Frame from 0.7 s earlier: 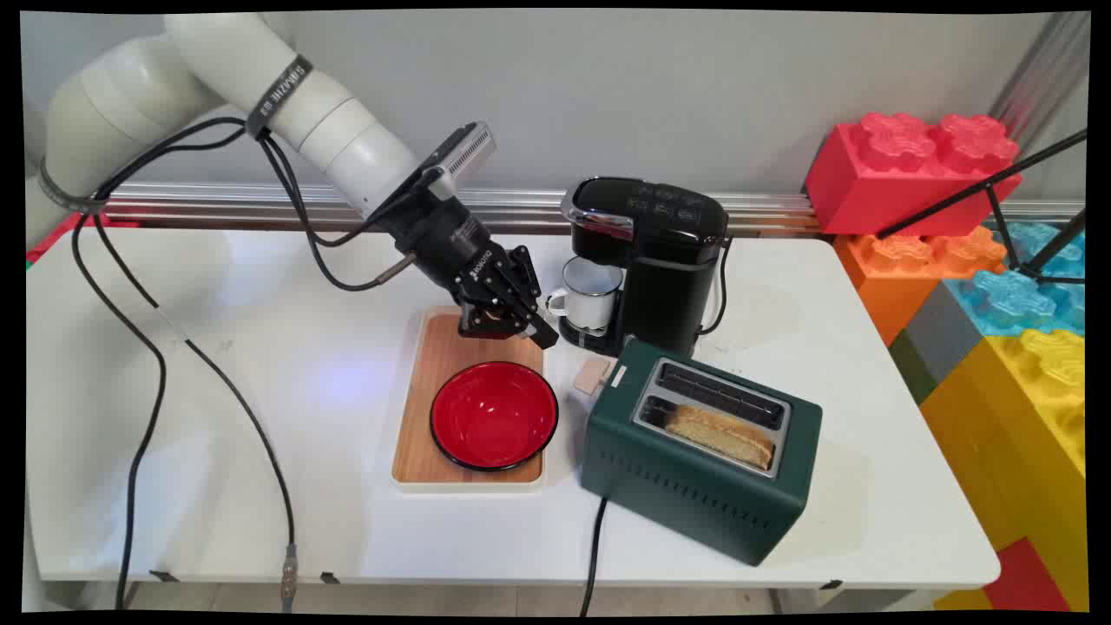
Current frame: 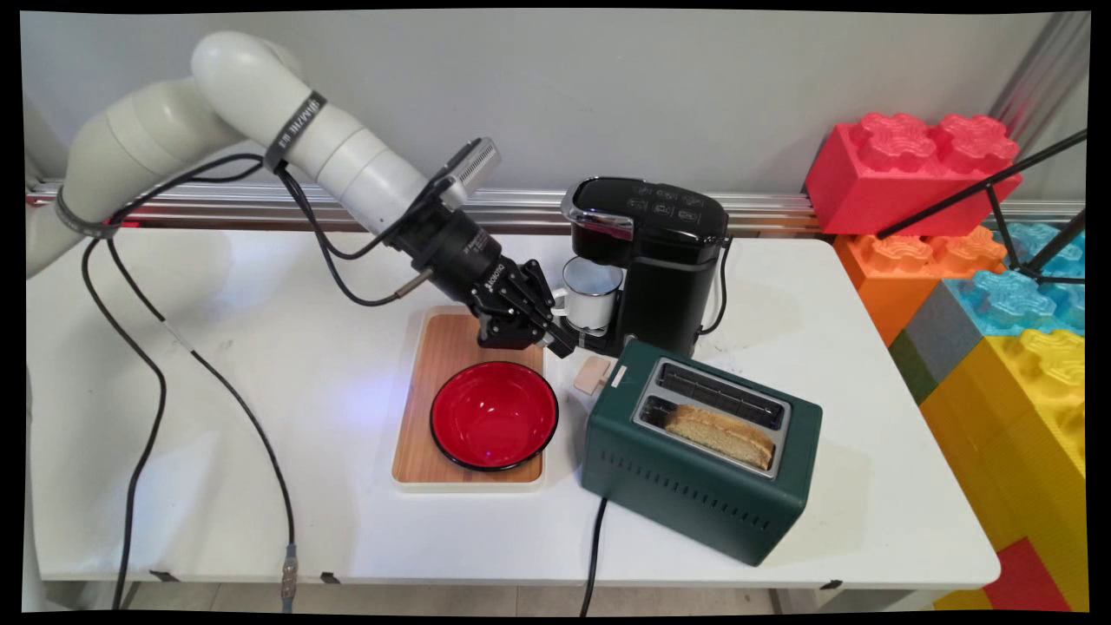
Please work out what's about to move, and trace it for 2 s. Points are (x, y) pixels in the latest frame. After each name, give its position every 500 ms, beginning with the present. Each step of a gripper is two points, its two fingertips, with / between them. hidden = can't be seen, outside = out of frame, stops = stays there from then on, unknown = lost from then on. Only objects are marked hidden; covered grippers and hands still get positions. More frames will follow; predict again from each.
black robot gripper: (562, 354)/(571, 347) (575, 362)/(584, 354) (587, 369)/(595, 361) (587, 380)/(595, 371) (587, 391)/(595, 382)

